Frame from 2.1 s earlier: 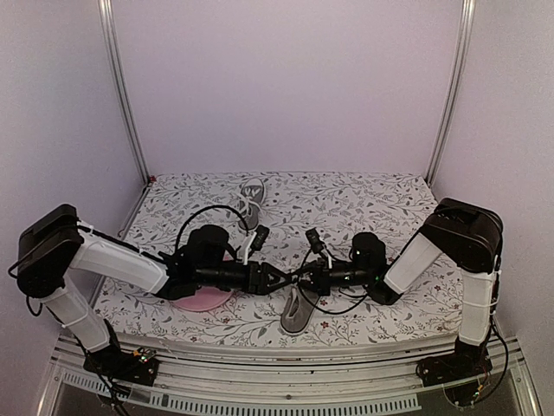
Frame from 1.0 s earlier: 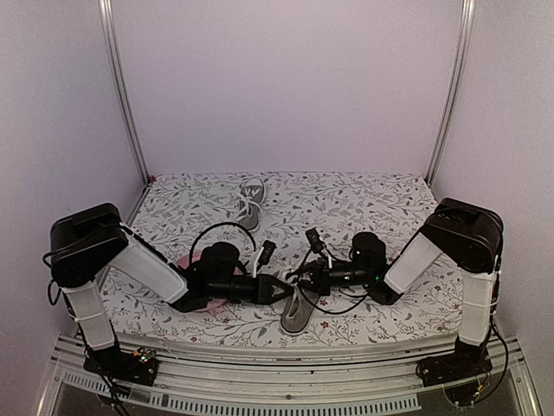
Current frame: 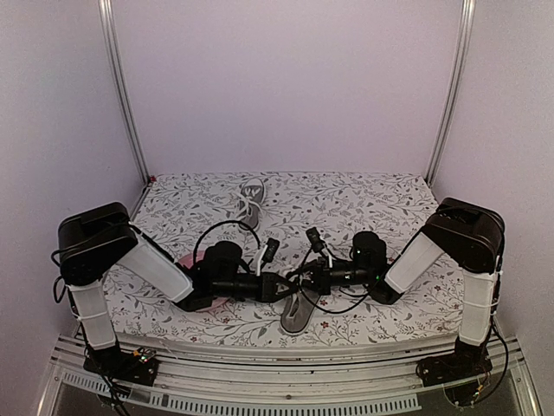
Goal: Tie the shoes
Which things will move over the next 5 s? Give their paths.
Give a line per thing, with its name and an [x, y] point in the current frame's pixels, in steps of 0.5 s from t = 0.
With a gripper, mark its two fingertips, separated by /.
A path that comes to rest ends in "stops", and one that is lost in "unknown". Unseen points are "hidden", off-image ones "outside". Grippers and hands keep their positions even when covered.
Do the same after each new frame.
robot's left gripper: [294, 287]/[297, 287] [296, 286]/[296, 286] [291, 283]/[291, 283] [281, 296]/[282, 297] [284, 287]/[290, 289] [285, 281]/[292, 282] [290, 281]/[297, 282] [292, 284]/[292, 284] [284, 290]/[284, 290] [281, 297]/[284, 297] [275, 305]/[275, 305]
robot's right gripper: [287, 279]/[287, 278] [287, 278]/[288, 277] [290, 277]/[291, 275] [294, 279]/[296, 274] [295, 279]/[297, 274] [295, 279]/[297, 275] [296, 281]/[298, 276] [299, 278]/[302, 274] [299, 278]/[304, 273] [296, 287]/[306, 280] [300, 282]/[310, 275]

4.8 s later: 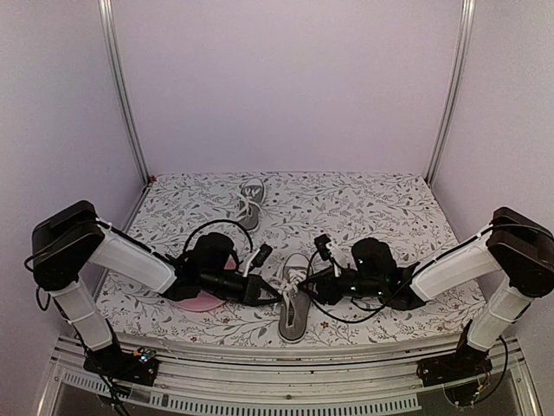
robot's left gripper: [281, 299]/[281, 299] [260, 319]/[260, 319] [238, 323]/[238, 323] [243, 340]/[243, 340] [266, 348]/[267, 348] [268, 341]/[268, 341] [268, 336]/[268, 336] [262, 329]/[262, 329] [248, 312]/[248, 312] [230, 285]/[231, 285] [229, 255]/[229, 255]
robot's right gripper: [298, 286]/[309, 280] [302, 279]/[312, 272] [275, 258]/[288, 251] [252, 284]/[266, 279] [262, 285]/[281, 281] [265, 283]/[285, 278] [275, 279]/[277, 278] [281, 250]/[282, 250] [329, 243]/[330, 243] [380, 264]/[381, 264] [357, 258]/[358, 258]

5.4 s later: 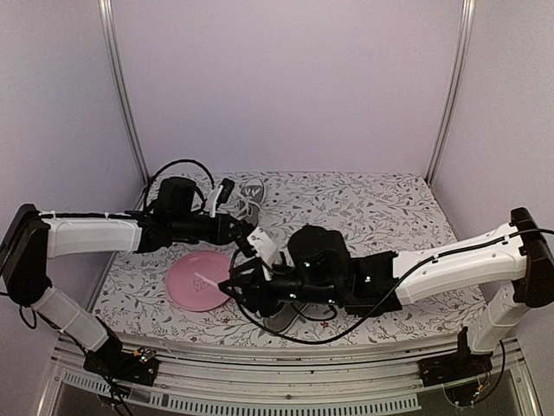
robot's left gripper: [249, 231]/[249, 231] [265, 234]/[265, 234] [268, 236]/[268, 236] [260, 243]/[269, 249] [272, 306]/[281, 311] [284, 314]/[293, 319] [287, 297]/[296, 303] [283, 300]/[283, 300] [263, 299]/[264, 300] [258, 302]/[258, 302] [263, 309]/[263, 309]
robot's right gripper: [220, 285]/[232, 272] [264, 231]/[279, 222] [263, 246]/[271, 239] [279, 241]/[280, 240] [304, 245]/[305, 245] [310, 235]/[311, 235] [314, 235]/[315, 235] [321, 235]/[321, 235] [340, 237]/[341, 237] [360, 255]/[361, 255] [374, 280]/[375, 280]

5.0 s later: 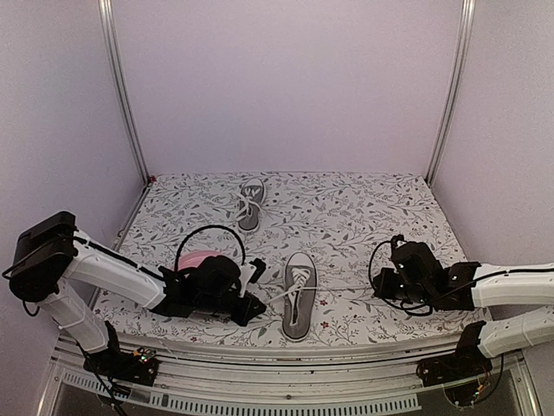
robot's left gripper: [264, 308]/[264, 308] [282, 288]/[282, 288] [277, 290]/[278, 290] [278, 289]/[278, 289] [278, 289]/[278, 289] [278, 289]/[278, 289] [277, 287]/[279, 289] [242, 261]/[255, 268] [269, 264]/[278, 277] [271, 268]/[276, 277] [269, 274]/[269, 274]
robot's right gripper: [375, 280]/[376, 280] [350, 240]/[351, 240] [270, 241]/[285, 240] [285, 260]/[299, 257] [271, 281]/[279, 279] [271, 281]/[277, 279] [276, 280]/[277, 280] [283, 279]/[283, 279] stops

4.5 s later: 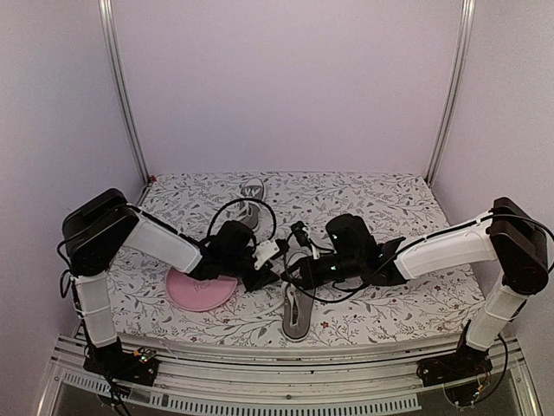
robot's left gripper: [270, 268]/[276, 279] [270, 273]/[270, 273] [259, 288]/[260, 288] [295, 317]/[297, 316] [291, 310]/[299, 310] [272, 280]/[280, 282] [285, 277]/[289, 278] stops
robot's right gripper: [281, 278]/[282, 278] [281, 277]/[282, 277] [282, 274]/[283, 274] [280, 271]/[280, 271] [281, 268]/[281, 268] [282, 268]/[282, 268] [282, 267]/[282, 267] [302, 287]/[314, 283] [316, 325]/[324, 319] [311, 328]/[312, 327] [306, 298]/[307, 298]

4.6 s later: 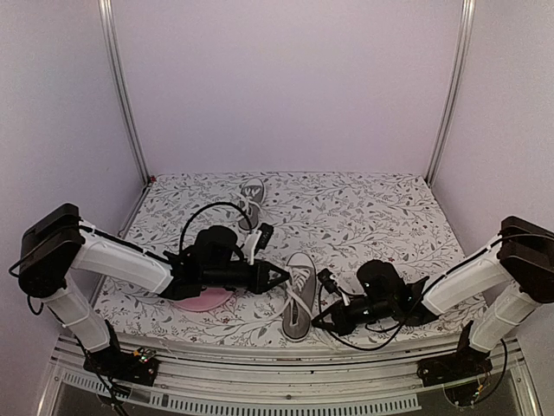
robot's left gripper: [287, 275]/[288, 275] [286, 278]/[286, 278] [286, 306]/[286, 306] [281, 324]/[282, 324] [262, 283]/[273, 289] [267, 290]/[275, 292] [279, 295]/[286, 297] [283, 296]/[290, 297] [288, 299]/[288, 299] [283, 291]/[283, 291] [280, 287]/[280, 287]
robot's right gripper: [312, 324]/[313, 323] [303, 294]/[304, 294] [314, 299]/[314, 299] [318, 291]/[319, 291] [313, 288]/[314, 288] [312, 291]/[313, 291] [312, 293]/[312, 293] [311, 294]/[311, 294] [309, 295]/[310, 295] [298, 278]/[298, 278] [289, 287]/[290, 287]

